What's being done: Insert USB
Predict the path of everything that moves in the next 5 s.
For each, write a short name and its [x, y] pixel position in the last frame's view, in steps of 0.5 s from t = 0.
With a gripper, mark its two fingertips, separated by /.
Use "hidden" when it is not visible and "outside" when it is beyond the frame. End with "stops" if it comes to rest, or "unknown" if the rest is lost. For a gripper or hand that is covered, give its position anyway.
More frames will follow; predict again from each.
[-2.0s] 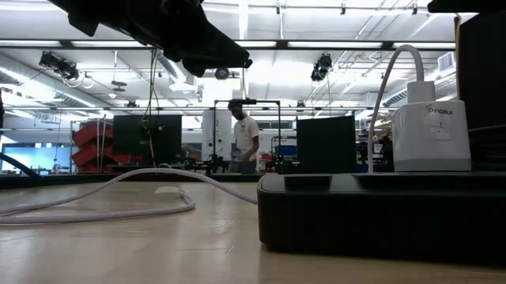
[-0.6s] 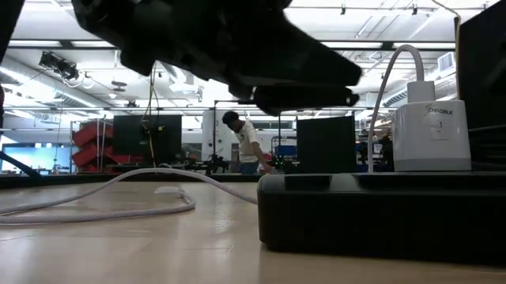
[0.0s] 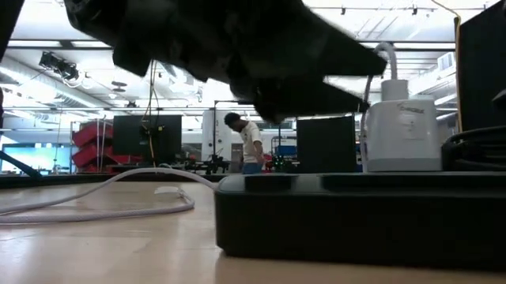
white USB charger block: [403, 135] [371, 140] [361, 140] [358, 141] [356, 141] [352, 141] [348, 140] [343, 140] [345, 137] stops
white braided USB cable: [198, 177] [185, 175] [182, 175] [181, 175] stops
black power strip: [363, 218] [353, 211] [349, 210] [348, 210] [348, 209] [348, 209] [347, 207] [346, 206] [349, 205] stops
robot's left gripper: [367, 101]/[382, 67] [364, 148]/[383, 131] [375, 158]/[390, 152] [383, 164]/[393, 163] [377, 168]/[397, 163] [383, 164]/[392, 161] [369, 142]/[376, 140] [369, 143]/[377, 139] [375, 133]/[382, 128] stops
robot's right gripper: outside outside/[492, 204] outside/[477, 202] outside/[472, 201] outside/[473, 201] outside/[474, 201] [498, 203]/[465, 198] [490, 205]/[460, 201] [495, 207]/[464, 203] [499, 209]/[468, 205] [498, 209]/[468, 205]

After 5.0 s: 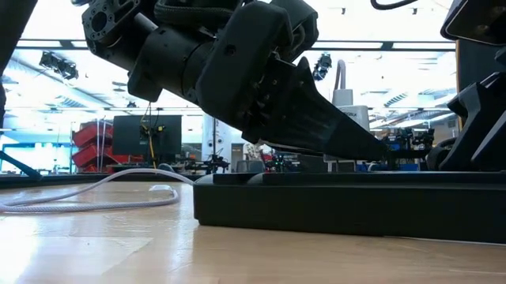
white USB charger block: [347, 134] [348, 133] hidden [293, 102] [291, 94] [291, 84] [291, 83] [289, 85] [287, 87] [284, 91] [280, 96]
white braided USB cable: [177, 175] [177, 175] [186, 165] [187, 163] [182, 161] [180, 159] [180, 159] [180, 159] [180, 159] [182, 158] [185, 156]
black power strip: [352, 204] [353, 204] [351, 204] [349, 200] [357, 195] [364, 194] stops
robot's left gripper: [376, 130]/[383, 125] [377, 128]/[384, 124] outside [333, 44]/[338, 32] [305, 107]/[308, 105] [310, 96]/[314, 91] [311, 93]/[315, 89] [302, 107]/[306, 105] [302, 105]/[306, 102] [303, 104]/[307, 100] [304, 101]/[308, 98]
robot's right gripper: [498, 209]/[468, 205] [497, 209]/[469, 206] [496, 208]/[468, 205] [442, 201]/[425, 196] [417, 151]/[399, 150] [333, 72]/[333, 81] [292, 49]/[294, 62] [266, 76]/[268, 85] [284, 62]/[284, 71] [277, 67]/[277, 69] [276, 53]/[276, 53]

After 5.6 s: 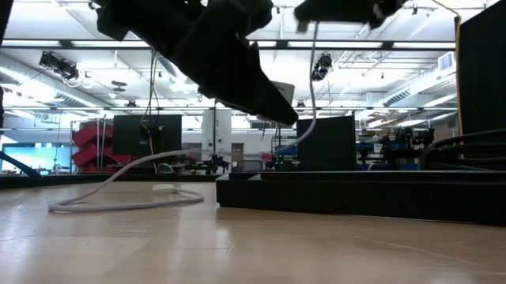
white USB charger block: [275, 103] [231, 128] [187, 153] [166, 150] [150, 141] [155, 171] [159, 179] stops
white braided USB cable: [190, 152] [201, 163] [211, 174] [217, 182] [221, 189] stops
robot's left gripper: [292, 119]/[295, 118] [270, 88]/[271, 84] [200, 148]/[201, 139] [192, 171]/[195, 162] [157, 162]/[160, 158] [131, 162]/[132, 160] [202, 105]/[200, 97] [159, 38]/[158, 38] [145, 73]/[145, 73] [143, 81]/[143, 81] [142, 78]/[142, 78]
robot's right gripper: [294, 16]/[294, 16] [326, 80]/[326, 80] [314, 129]/[314, 129] [318, 158]/[321, 159] [336, 169]/[343, 167] [334, 168]/[341, 167] [327, 152]/[330, 150] [347, 63]/[347, 64] [388, 49]/[388, 49] [387, 83]/[387, 83] [385, 93]/[385, 93]

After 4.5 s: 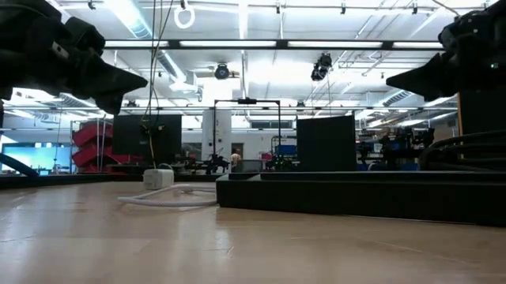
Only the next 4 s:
robot's left gripper: [143, 81]/[143, 81] [142, 78]/[142, 78] [123, 58]/[123, 58] [127, 62]/[127, 62] stops
robot's right gripper: [387, 83]/[387, 83] [385, 93]/[385, 93] stops

